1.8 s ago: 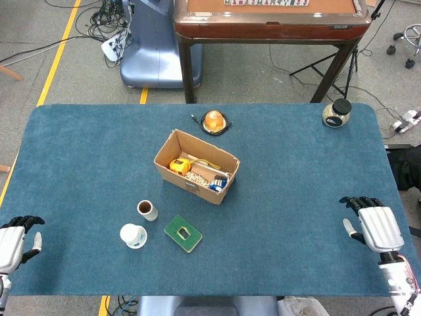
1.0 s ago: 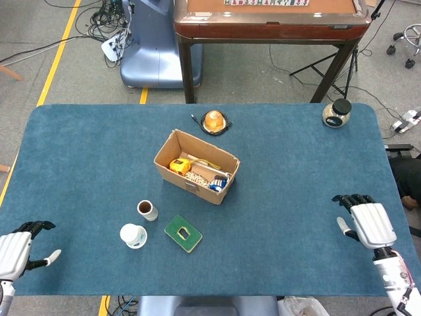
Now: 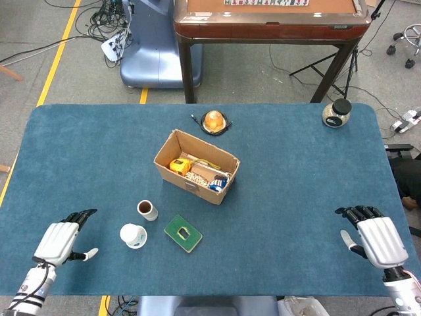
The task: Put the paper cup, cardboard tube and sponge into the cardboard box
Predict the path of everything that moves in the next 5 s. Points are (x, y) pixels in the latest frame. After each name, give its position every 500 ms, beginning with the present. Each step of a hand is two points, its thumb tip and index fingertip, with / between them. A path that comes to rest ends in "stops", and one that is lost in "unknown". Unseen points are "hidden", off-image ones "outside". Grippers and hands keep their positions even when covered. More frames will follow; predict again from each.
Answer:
white paper cup: (134, 236) (134, 236) (134, 236) (134, 236) (134, 236) (134, 236) (132, 238) (123, 231) (111, 208) (127, 180) (150, 164)
left robot hand: (97, 250)/(93, 213) (110, 251)/(112, 215) (118, 251)/(124, 218) (124, 248)/(131, 216) (127, 249)/(133, 220) (132, 248)/(137, 223) (132, 247)/(135, 224) (124, 240)/(124, 218) (112, 219)/(110, 197) (128, 191)/(125, 169) (152, 175)/(148, 152)
right robot hand: (343, 231)/(335, 211) (349, 232)/(342, 212) (351, 232)/(344, 213) (353, 232)/(346, 212) (357, 232)/(350, 212) (361, 233)/(356, 213) (363, 233)/(357, 213) (362, 233)/(357, 213) (361, 233)/(356, 212) stops

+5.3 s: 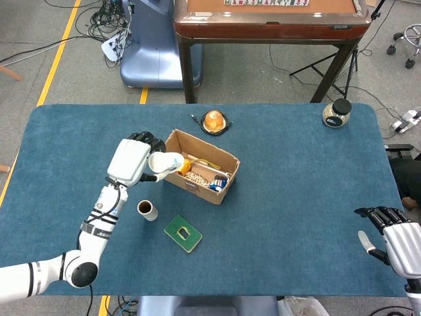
white paper cup: (166, 162) (178, 160) (179, 166) stops
left robot hand: (168, 172)/(164, 150) (179, 170)/(178, 145) (175, 177)/(178, 139) (158, 191)/(161, 147) (134, 209)/(137, 169) (122, 223)/(121, 200) (129, 226)/(127, 205) (133, 224)/(132, 202) (140, 226)/(139, 205) (144, 228)/(144, 205) (144, 227)/(143, 204)
right robot hand: (360, 232)/(355, 211) (362, 231)/(355, 210) (362, 230)/(356, 210) (360, 230)/(354, 210) (359, 230)/(353, 210) (360, 230)/(353, 209) (362, 229)/(356, 209) (372, 229)/(367, 208) (378, 230)/(374, 208) (381, 230)/(378, 209) (381, 230)/(378, 209)

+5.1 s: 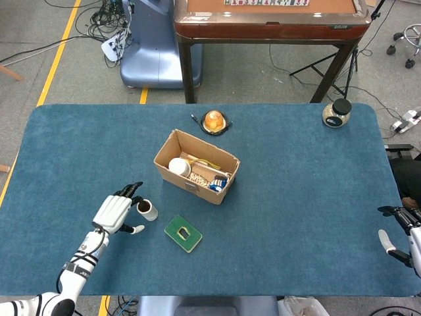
cardboard tube: (147, 210) (146, 211) (142, 214) (132, 208) (124, 195) (130, 180) (148, 170) (170, 164) (190, 162) (202, 163) (204, 163)
left robot hand: (144, 226)/(143, 204) (143, 221)/(140, 205) (140, 219)/(137, 207) (134, 212)/(128, 200) (127, 200)/(119, 187) (135, 184)/(124, 171) (153, 173)/(144, 160) (176, 167)/(168, 154) (187, 171)/(182, 139) (174, 185)/(171, 140) (155, 209)/(157, 171)
right robot hand: (381, 230)/(378, 209) (380, 230)/(377, 209) (380, 230)/(376, 209) (378, 230)/(375, 209) (376, 231)/(372, 209) (374, 231)/(369, 210) (371, 231)/(366, 210) (370, 231)/(365, 211) (373, 232)/(368, 211) (374, 231)/(369, 210) (378, 229)/(375, 208)

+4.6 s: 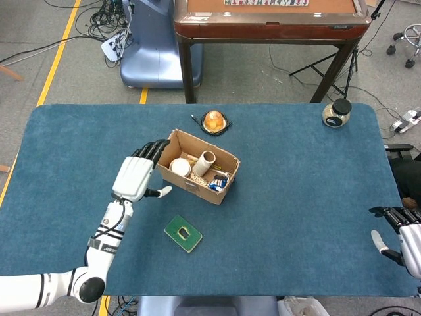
left robot hand: (171, 188)/(168, 142) (151, 215)/(154, 178) (138, 243)/(149, 207) (135, 253)/(144, 227) (145, 253)/(155, 229) (155, 250)/(172, 217) (161, 250)/(182, 225) (164, 250)/(186, 229) (165, 247)/(189, 227) (166, 246)/(190, 227) (168, 246)/(190, 228)
right robot hand: (374, 231)/(369, 210) (380, 228)/(376, 207) (382, 228)/(379, 206) (383, 230)/(380, 208) (393, 232)/(392, 211) (418, 238)/(420, 215) outside outside outside outside outside

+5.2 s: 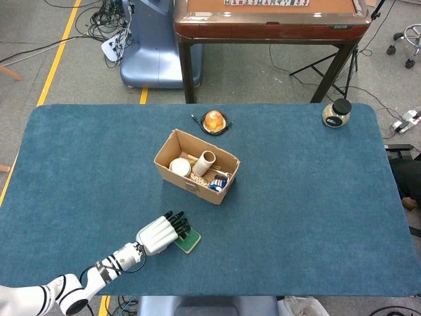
green and yellow sponge: (182, 235) (178, 240) (173, 244) (158, 231) (139, 201) (142, 176) (165, 167) (176, 164) stops
left robot hand: (168, 246)/(190, 229) (169, 248)/(186, 232) (166, 251)/(182, 233) (153, 240)/(163, 219) (134, 213)/(140, 189) (138, 189)/(141, 164) (160, 179)/(165, 154) (168, 176)/(179, 144) (162, 180)/(176, 143) (129, 198)/(139, 159) (88, 226)/(90, 189)
right robot hand: outside outside outside outside (412, 243)/(414, 221) (394, 239)/(393, 217) (385, 237)/(382, 215) (386, 235)/(384, 214) (389, 235)/(387, 213) (388, 230)/(386, 209) (378, 221)/(375, 201)

